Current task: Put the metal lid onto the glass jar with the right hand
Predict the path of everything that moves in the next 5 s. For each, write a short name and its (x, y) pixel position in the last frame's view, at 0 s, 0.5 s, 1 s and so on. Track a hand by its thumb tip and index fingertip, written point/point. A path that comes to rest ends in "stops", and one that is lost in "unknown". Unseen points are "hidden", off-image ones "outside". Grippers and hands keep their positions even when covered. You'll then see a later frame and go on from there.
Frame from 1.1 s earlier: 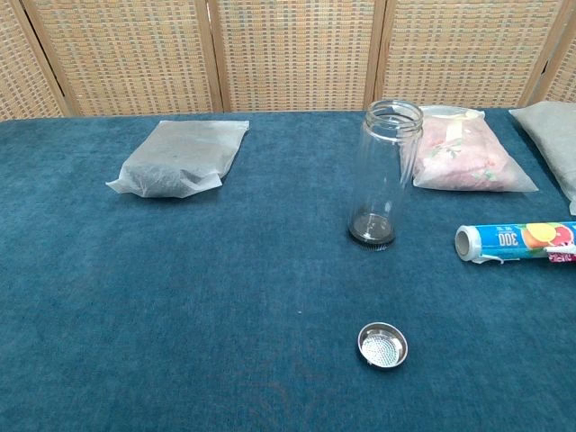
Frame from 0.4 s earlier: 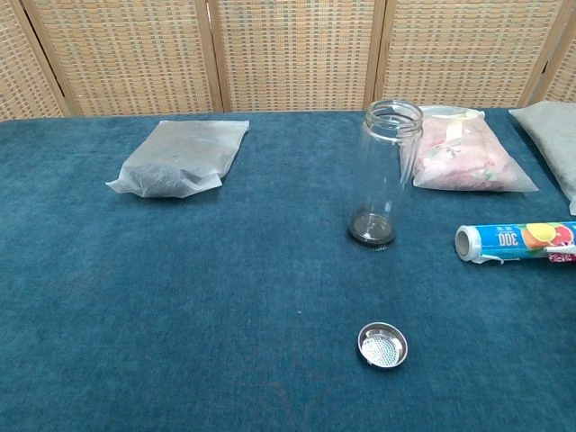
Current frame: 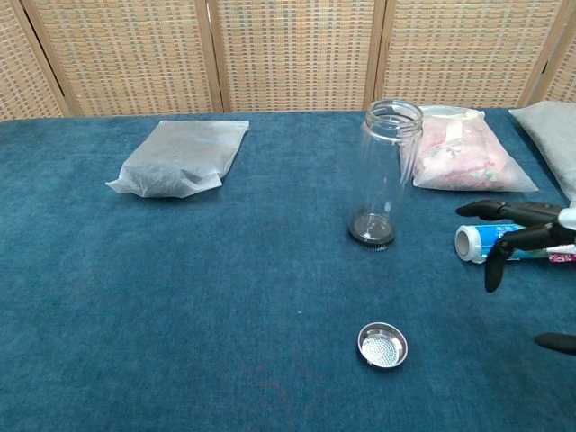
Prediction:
round perforated metal lid: (383, 346) (383, 346) (373, 337) (365, 329) (365, 329) (366, 330) (366, 327) (366, 278) (407, 122) (434, 54) (419, 81)
right robot hand: (536, 339)/(491, 289) (452, 355)/(415, 320) (416, 364)/(385, 339) (395, 352)/(367, 328) (374, 336)/(351, 315) (371, 337)/(353, 320) (368, 325)/(364, 318) (368, 269)/(365, 264) (412, 102)/(409, 97) (437, 33)/(436, 29) (420, 63)/(419, 58)

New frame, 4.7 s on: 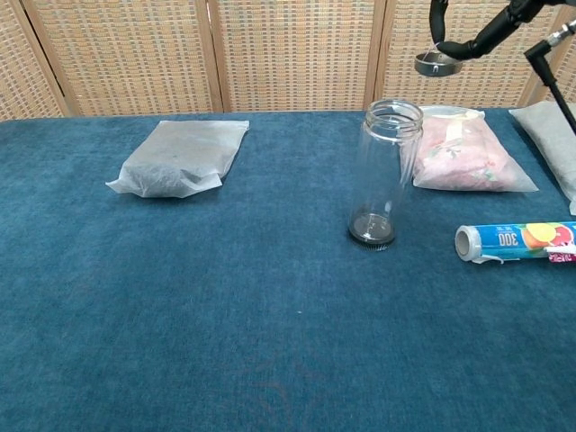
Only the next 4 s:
round perforated metal lid: (438, 64) (407, 92) (389, 106) (393, 114) (393, 121) (393, 126) stops
right robot hand: (439, 46)/(438, 42) (408, 74)/(407, 69) (390, 90)/(389, 85) (391, 99)/(390, 95) (397, 81)/(379, 55) (411, 61)/(376, 35) (419, 91)/(387, 96) (419, 108)/(391, 117) (413, 119)/(388, 130)

